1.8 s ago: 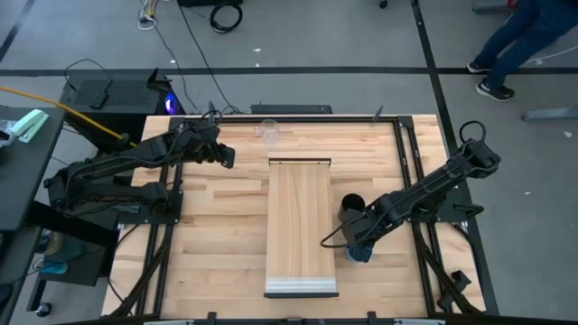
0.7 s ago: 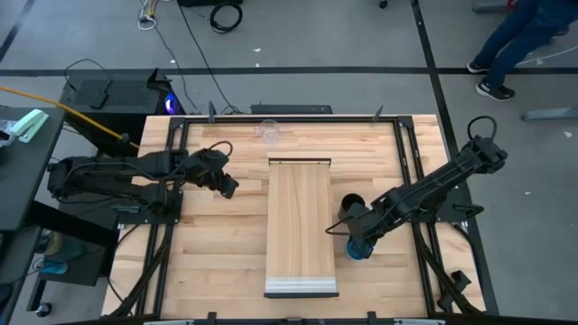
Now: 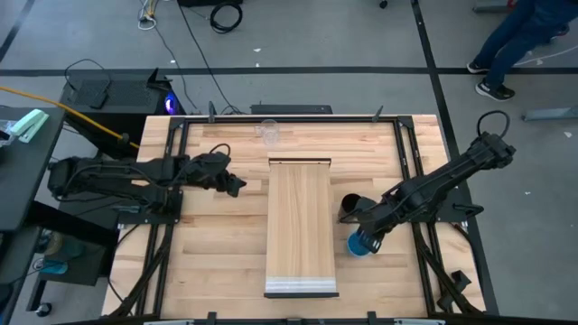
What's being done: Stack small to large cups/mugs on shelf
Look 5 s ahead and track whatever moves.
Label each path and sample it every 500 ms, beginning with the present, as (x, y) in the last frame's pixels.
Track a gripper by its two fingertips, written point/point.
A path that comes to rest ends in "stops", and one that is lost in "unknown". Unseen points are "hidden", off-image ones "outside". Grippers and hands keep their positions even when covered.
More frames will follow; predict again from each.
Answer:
robot's left gripper: (245, 183)/(247, 183) (237, 110)/(239, 110) (244, 88)/(246, 89) (261, 110)/(262, 111) (257, 116)/(258, 119) (258, 120)/(258, 122) (260, 116)/(261, 118) (263, 121)/(264, 123) stops
robot's right gripper: (367, 237)/(369, 233) (367, 227)/(369, 224) (370, 220)/(372, 217) (379, 213)/(381, 209) stops

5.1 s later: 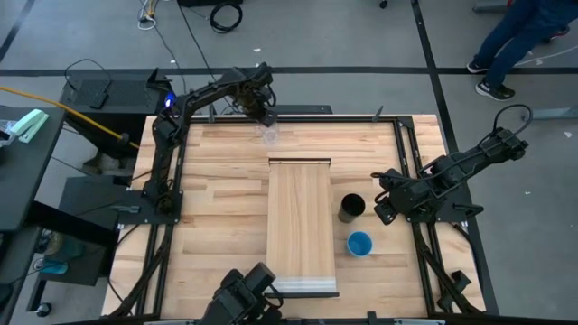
robot's right gripper: (378, 211)/(381, 208) (378, 211)/(381, 208) (378, 211)/(381, 208) (371, 211)/(374, 208) (363, 190)/(365, 188) (351, 188)/(353, 186) (344, 179)/(345, 178) stops

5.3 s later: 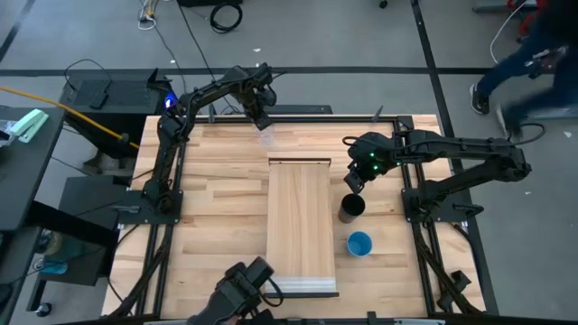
clear plastic mug: (266, 134) (260, 131) (257, 127) (265, 135) (278, 155) (288, 167) (295, 177) (296, 179) stops
robot's left gripper: (260, 123)/(261, 124) (255, 122)/(255, 122) (248, 113)/(248, 113) (249, 120)/(249, 120) (273, 144)/(273, 144) (280, 162)/(280, 162) (281, 166)/(281, 166) (282, 166)/(282, 166) stops
robot's right gripper: (344, 181)/(345, 179) (344, 181)/(345, 179) (353, 183)/(354, 181) (369, 181)/(370, 180) (374, 182)/(376, 181) (380, 180)/(381, 179) (380, 177)/(382, 176) stops

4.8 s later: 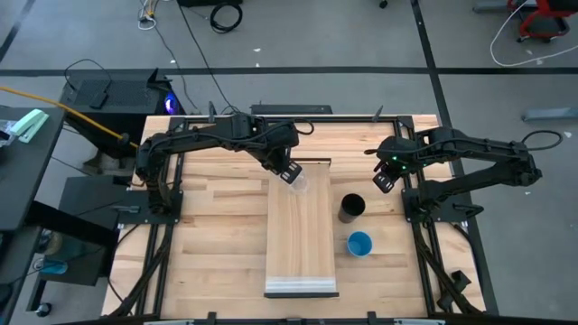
robot's left gripper: (284, 168)/(285, 168) (287, 168)/(289, 169) (287, 168)/(290, 170) (283, 159)/(286, 162) (235, 133)/(238, 135) (211, 136)/(213, 138) (216, 156)/(218, 157) (225, 158)/(226, 159) stops
robot's right gripper: (380, 175)/(381, 173) (380, 175)/(381, 173) (380, 175)/(381, 173) (380, 175)/(382, 173) (386, 177)/(387, 176) (404, 187)/(406, 187) (387, 210)/(389, 209) (380, 231)/(382, 229) (373, 236)/(376, 234) (370, 239)/(374, 236) (367, 241)/(372, 238)

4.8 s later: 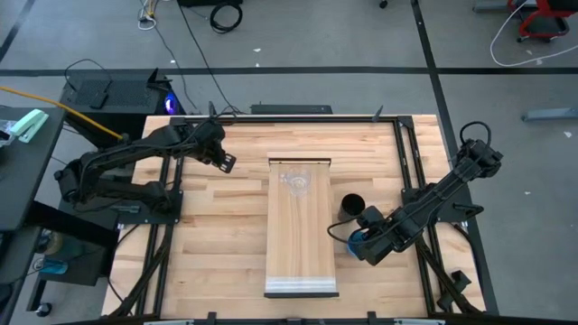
blue plastic cup: (359, 243) (359, 243) (359, 244) (359, 246) (362, 253) (350, 216) (318, 201) (306, 212) (305, 218) stops
robot's right gripper: (367, 241)/(372, 238) (368, 241)/(372, 238) (367, 242)/(371, 240) (369, 241)/(369, 241) (372, 246)/(372, 246) (370, 207)/(370, 207) (331, 184)/(331, 184) (313, 198)/(313, 198) (311, 205)/(311, 205) stops

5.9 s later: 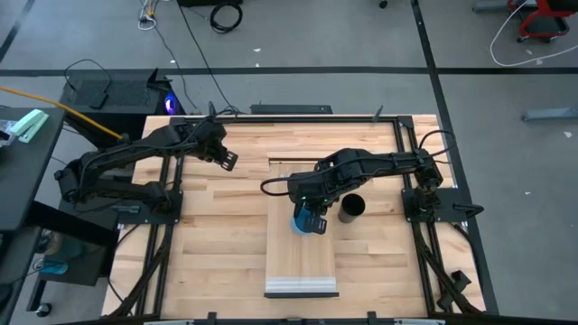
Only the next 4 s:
robot's right gripper: (309, 209)/(310, 207) (310, 211)/(310, 209) (310, 211)/(310, 209) (309, 211)/(310, 209) (309, 213)/(310, 207) (311, 218)/(312, 212) (306, 218)/(308, 212) (308, 215)/(309, 208) (315, 203)/(317, 197)

